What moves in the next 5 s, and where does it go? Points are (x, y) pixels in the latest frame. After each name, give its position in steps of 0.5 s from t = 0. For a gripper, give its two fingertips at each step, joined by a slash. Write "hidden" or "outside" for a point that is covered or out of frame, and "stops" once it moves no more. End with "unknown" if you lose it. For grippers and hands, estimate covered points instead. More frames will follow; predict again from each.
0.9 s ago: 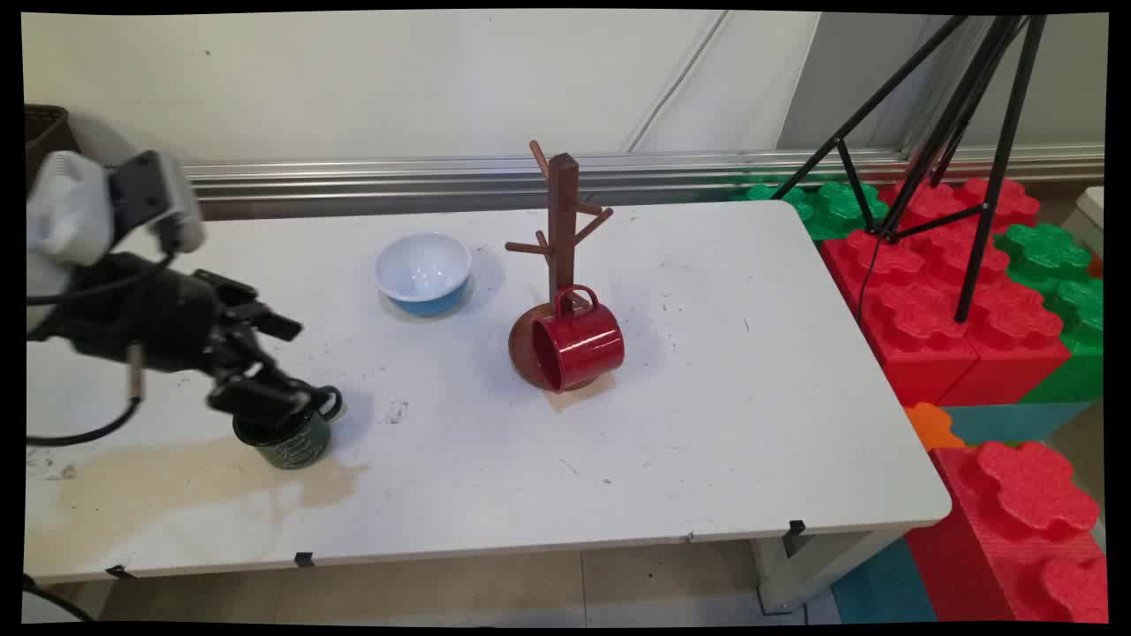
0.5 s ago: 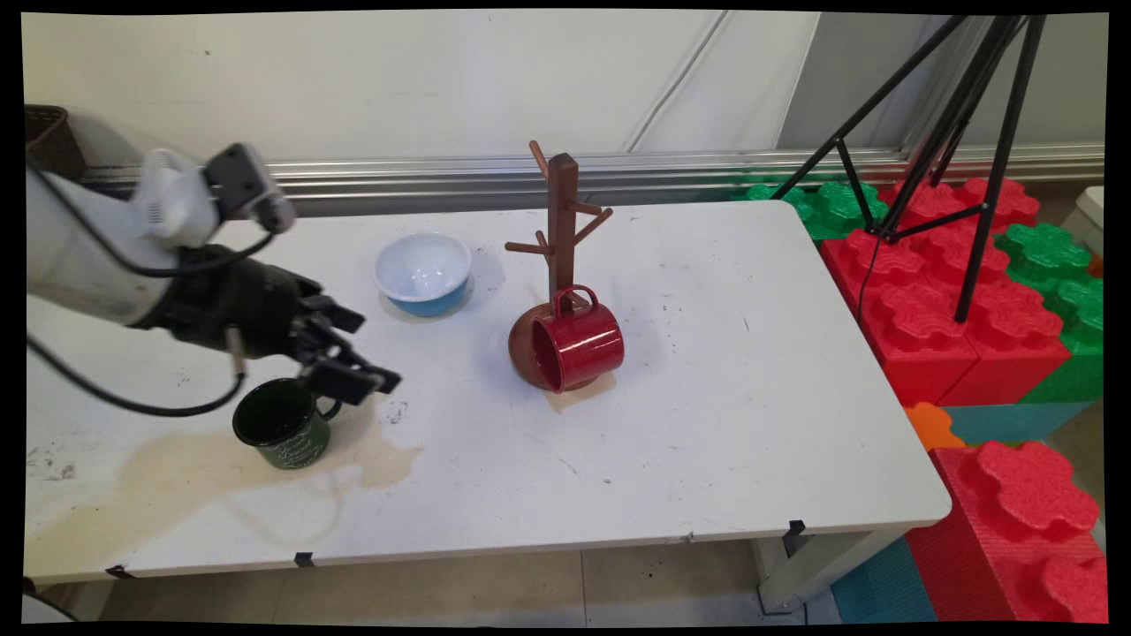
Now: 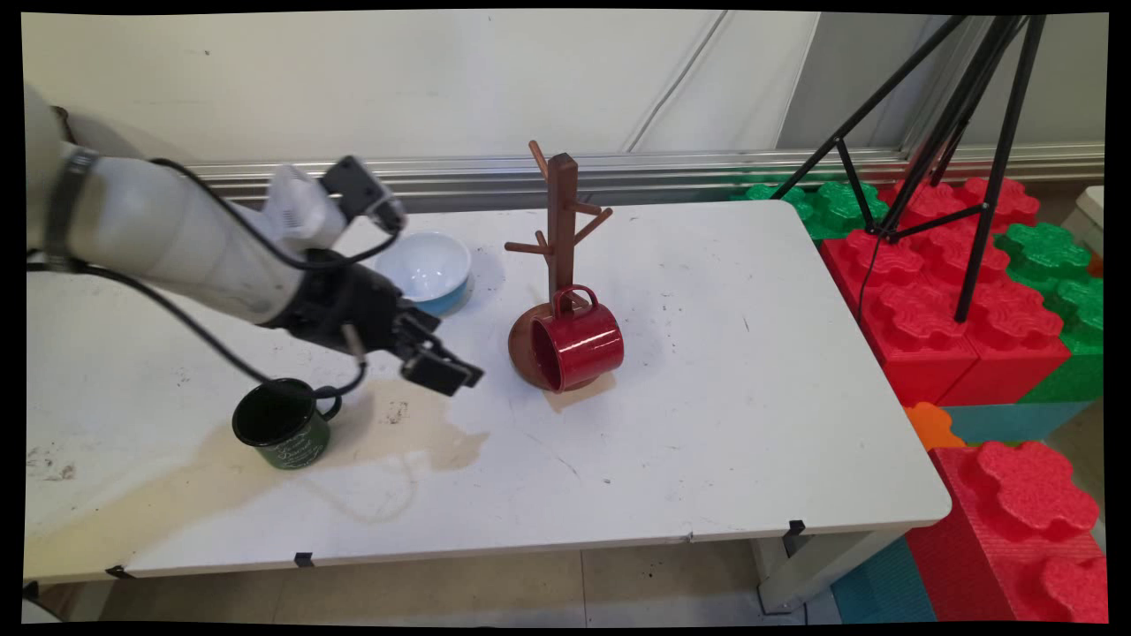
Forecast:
robot gripper: (479, 375)/(438, 323) (524, 383)/(485, 334) (563, 386)/(524, 342) (586, 383)/(548, 343) (599, 381)/(561, 343) (611, 379)/(572, 342) (617, 376)/(578, 341) (608, 370)/(591, 354) (603, 369)/(596, 361) stops

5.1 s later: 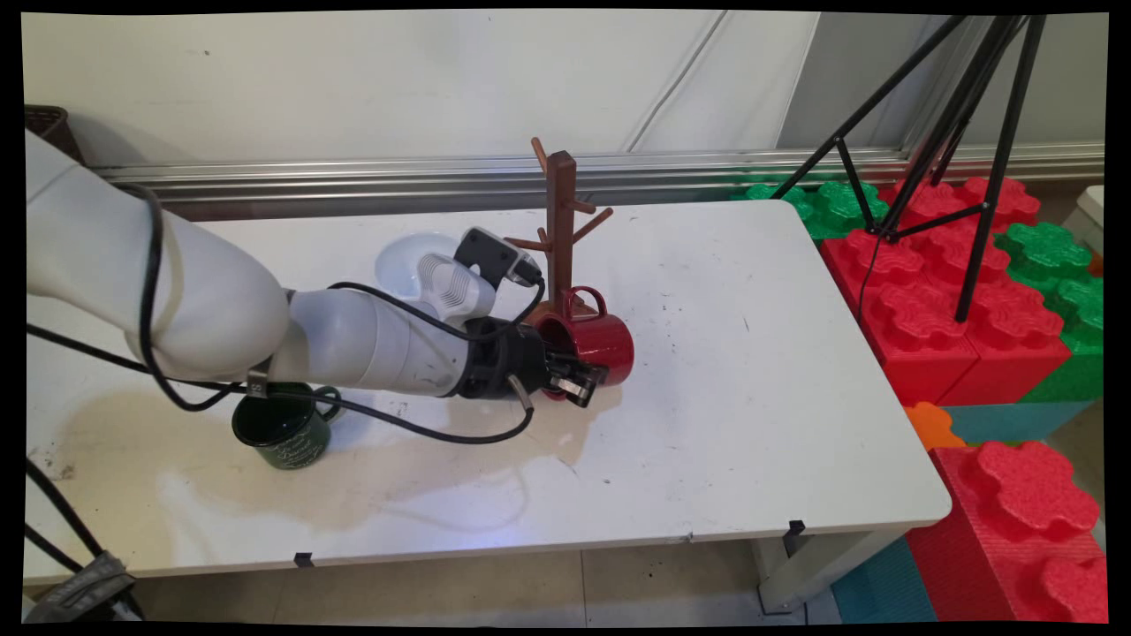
red mug: (587, 348) (598, 341) (587, 352) (556, 353) (492, 331) (428, 309) (406, 304) (386, 300) (390, 311) (405, 333) (408, 348)
robot gripper: (604, 375)/(597, 367) (614, 370)/(607, 362) (599, 383)/(592, 375) (565, 386)/(559, 377) (495, 366)/(491, 357) (425, 346)/(423, 337) (402, 340)/(401, 331) (382, 335)/(382, 326) (383, 345)/(383, 336) (395, 366)/(395, 357) (395, 380)/(395, 371)

